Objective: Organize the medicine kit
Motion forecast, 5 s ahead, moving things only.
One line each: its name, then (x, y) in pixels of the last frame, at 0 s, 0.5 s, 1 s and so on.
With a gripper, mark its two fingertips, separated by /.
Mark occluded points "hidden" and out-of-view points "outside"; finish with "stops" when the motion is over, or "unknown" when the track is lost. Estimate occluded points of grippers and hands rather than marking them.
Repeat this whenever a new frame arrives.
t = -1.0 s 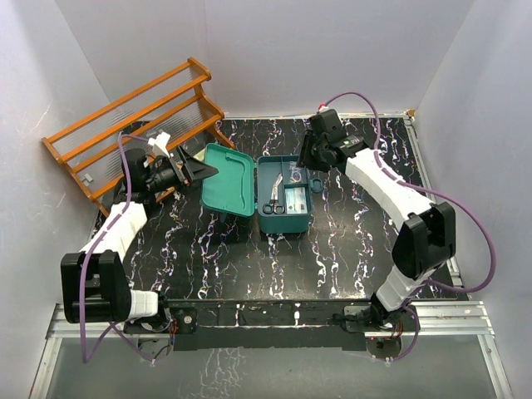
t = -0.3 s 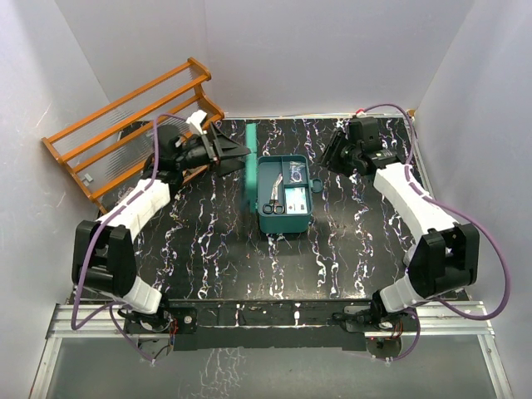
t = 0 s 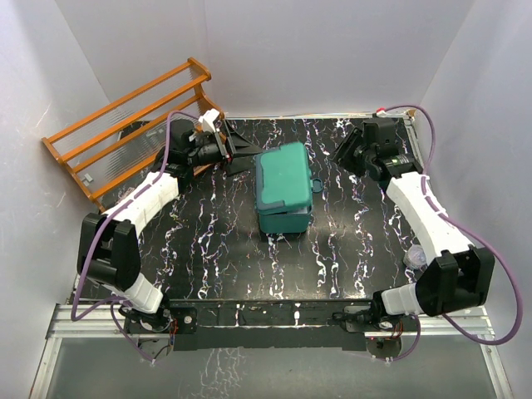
teal medicine box with hinged lid: (284, 188) (285, 191) (285, 192) (279, 192) (274, 192) stops
robot's left gripper: (254, 165)/(262, 150) (245, 182)/(260, 170) (250, 197)/(263, 187) (245, 196)/(259, 188) (240, 186)/(258, 181) (246, 185)/(263, 179) stops
robot's right gripper: (330, 157)/(340, 163) (317, 178)/(328, 182) (304, 197)/(312, 200) (290, 201)/(297, 204) (299, 182)/(321, 193) (297, 181)/(317, 194) (295, 183)/(306, 193) (296, 184)/(304, 192) (298, 183)/(307, 191) (300, 181)/(315, 195) (291, 178)/(299, 192)

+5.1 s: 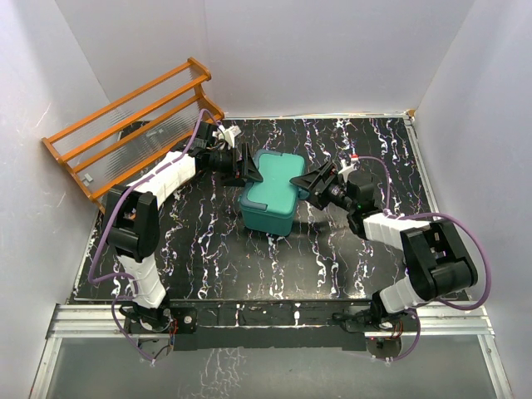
robot's left gripper: (246, 186)/(262, 180) (245, 185)/(261, 180) (245, 185)/(261, 180) (245, 185)/(261, 180) (245, 185)/(261, 180) (245, 185)/(261, 180) (243, 184)/(259, 179) (225, 174)/(246, 170) (179, 170)/(209, 168) (139, 175)/(175, 175) (128, 187)/(165, 188)
robot's right gripper: (291, 180)/(299, 192) (292, 183)/(302, 192) (287, 180)/(304, 189) (289, 178)/(309, 188) (287, 181)/(302, 187) (283, 180)/(299, 188) (283, 179)/(298, 186) (289, 179)/(309, 185) (315, 181)/(343, 186) (378, 171)/(414, 179) (385, 190)/(421, 197)

